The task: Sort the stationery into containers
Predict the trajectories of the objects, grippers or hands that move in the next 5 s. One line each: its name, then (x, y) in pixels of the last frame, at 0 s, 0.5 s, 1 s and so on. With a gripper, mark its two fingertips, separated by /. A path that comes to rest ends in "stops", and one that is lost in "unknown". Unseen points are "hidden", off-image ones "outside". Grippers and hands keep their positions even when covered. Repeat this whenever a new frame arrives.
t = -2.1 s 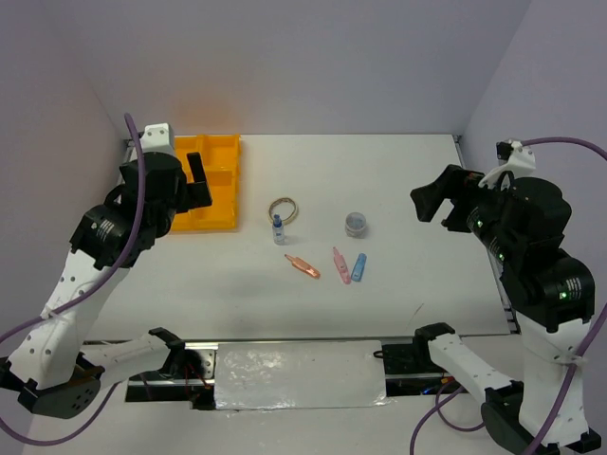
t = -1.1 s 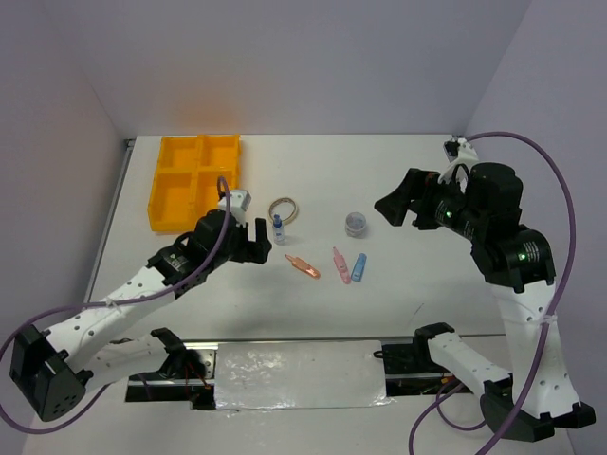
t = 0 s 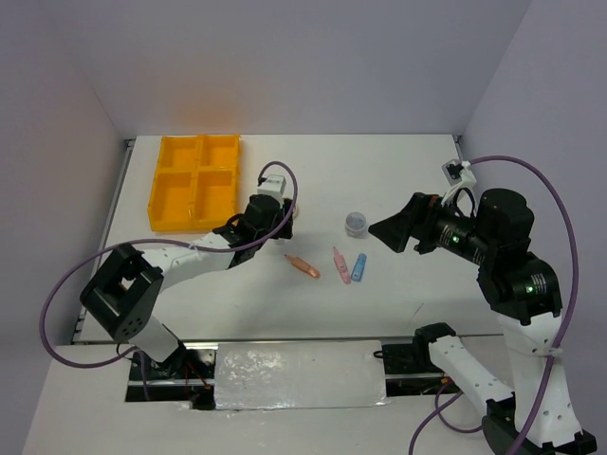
small clear bottle with blue cap: (278, 229) (277, 227) (277, 225) (233, 165) (174, 141) (171, 145) (177, 154) stops
robot's left gripper: (271, 217)/(291, 220) (274, 220)/(286, 221) (273, 217)/(282, 219) (215, 126)/(225, 125) (154, 137)/(162, 135) (160, 134)/(168, 131) (165, 144)/(173, 141) (160, 146)/(173, 141) (145, 121)/(173, 109) (220, 145)/(252, 142) (253, 214)/(275, 219)
robot's right gripper: (370, 225)/(395, 223) (369, 226)/(394, 224) (369, 225)/(393, 223) (375, 221)/(402, 221) (374, 222)/(400, 222) (377, 225)/(404, 226) (379, 229)/(405, 233) (376, 231)/(403, 236) (373, 226)/(398, 232) stops

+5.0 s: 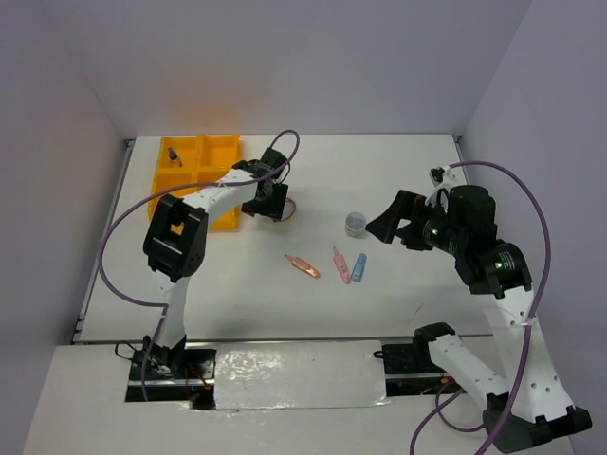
beige tape ring: (282, 210) (280, 212) (272, 193) (217, 131) (216, 139) (221, 155) stops
robot's left gripper: (253, 215)/(274, 219) (258, 214)/(271, 217) (270, 187)/(270, 187) (202, 146)/(202, 146) (202, 147)/(208, 144) (202, 143)/(224, 133) (351, 190)/(378, 198) (338, 207)/(364, 219) (342, 218)/(367, 230) stops
robot's right gripper: (368, 226)/(396, 231) (372, 232)/(400, 236) (371, 232)/(399, 236) (371, 232)/(398, 237) (370, 230)/(397, 235) (367, 227)/(395, 233) (412, 221)/(443, 240) (409, 243)/(440, 260) (408, 251)/(438, 267) (408, 256)/(438, 272) (406, 258)/(436, 273)

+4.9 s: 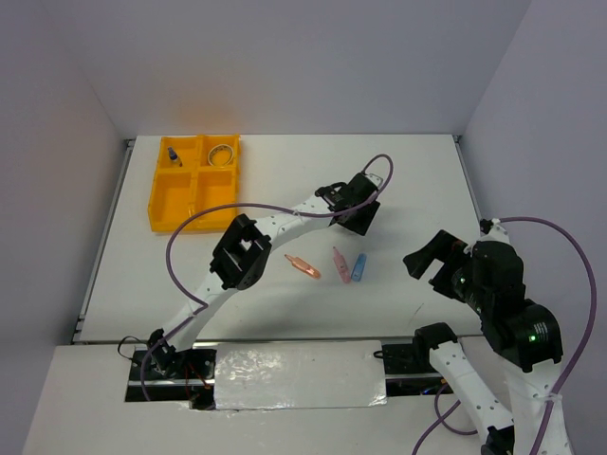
small round clear jar: hidden hidden (165, 179) (162, 176) (166, 179) (174, 204) hidden hidden hidden hidden hidden
orange highlighter: (303, 266) (303, 266) (303, 266) (303, 266) (303, 266) (303, 266) (303, 266) (303, 266) (299, 260) (295, 246) (292, 233)
robot's left gripper: (345, 221)/(362, 230) (317, 174)/(338, 179) (155, 180)/(178, 171) (150, 185)/(168, 173) (155, 185)/(173, 173) (159, 206)/(182, 191) (167, 184)/(193, 169) (192, 216)/(221, 205) (199, 227)/(228, 219) (202, 228)/(231, 221) (245, 217)/(265, 207)
robot's right gripper: (407, 257)/(437, 273) (404, 253)/(435, 267) (384, 233)/(413, 244) (372, 225)/(400, 234) (373, 223)/(401, 231) (372, 225)/(400, 232) (334, 257)/(360, 252) (316, 270)/(332, 258) (308, 276)/(320, 264) (304, 273)/(309, 268) (295, 245)/(301, 241)

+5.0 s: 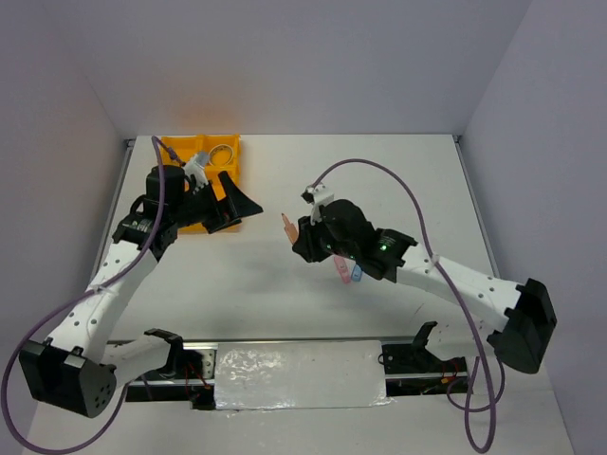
orange highlighter: (292, 233) (295, 228) (298, 224) (301, 225) (301, 225) (302, 221) (299, 235) (299, 228) (301, 221) (299, 218) (295, 219)
robot's left gripper: (241, 219)/(261, 208) (275, 207)/(295, 199) (289, 206)/(299, 202) (298, 209)/(301, 207) (295, 207)/(299, 206) (302, 206)/(305, 206) (286, 207)/(305, 218) (257, 193)/(283, 194) (270, 212)/(270, 212) (277, 246)/(281, 219) (288, 225)/(279, 199)
robot's right gripper: (295, 247)/(301, 243) (296, 233)/(303, 229) (297, 234)/(304, 230) (300, 236)/(308, 233) (301, 238)/(308, 235) (303, 235)/(311, 232) (300, 247)/(307, 243) (302, 243)/(309, 240) (303, 236)/(310, 232) (302, 231)/(309, 227) (295, 234)/(301, 229)

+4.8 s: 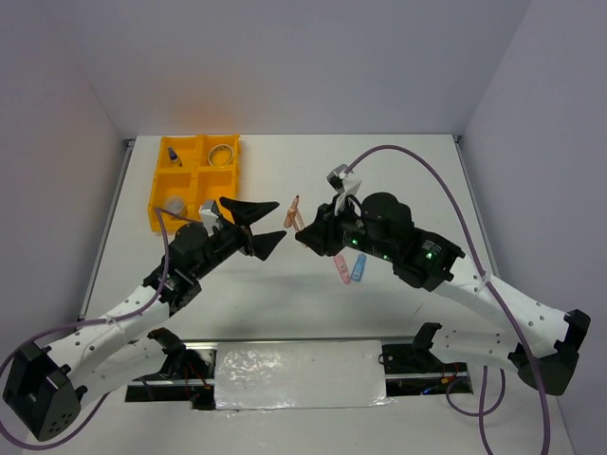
orange highlighter: (296, 219) (294, 218) (293, 219) (296, 224) (299, 228) stops
robot's left gripper: (284, 230)/(277, 203) (292, 225)/(283, 198) (295, 224)/(285, 199) (293, 220)/(286, 201) (298, 219)/(292, 203) (297, 206)/(297, 194) (294, 227)/(301, 212) (296, 230)/(304, 210) (295, 233)/(307, 211) (293, 215)/(306, 195) (282, 212)/(295, 200)
robot's right gripper: (297, 234)/(303, 230) (294, 233)/(300, 228) (294, 231)/(300, 226) (297, 241)/(303, 236) (302, 246)/(308, 241) stops

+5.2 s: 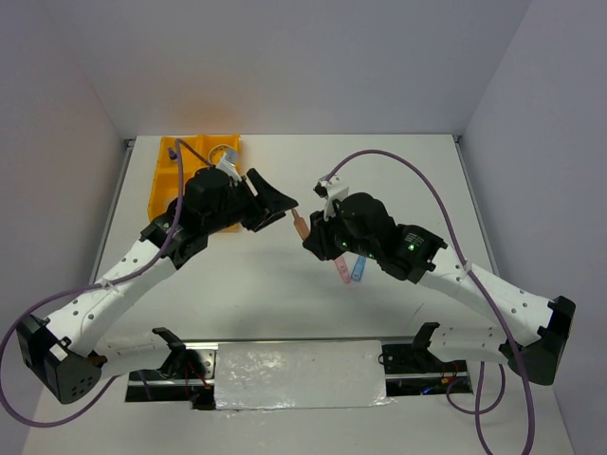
robot's left gripper: (284, 213)/(296, 202) (288, 217)/(296, 210) (286, 221)/(296, 213) (286, 222)/(291, 217) (291, 220)/(294, 217) (286, 228)/(301, 216) (270, 209)/(296, 200) (285, 188)/(286, 188) (304, 198)/(304, 198) (302, 211)/(302, 211) (302, 212)/(302, 212)

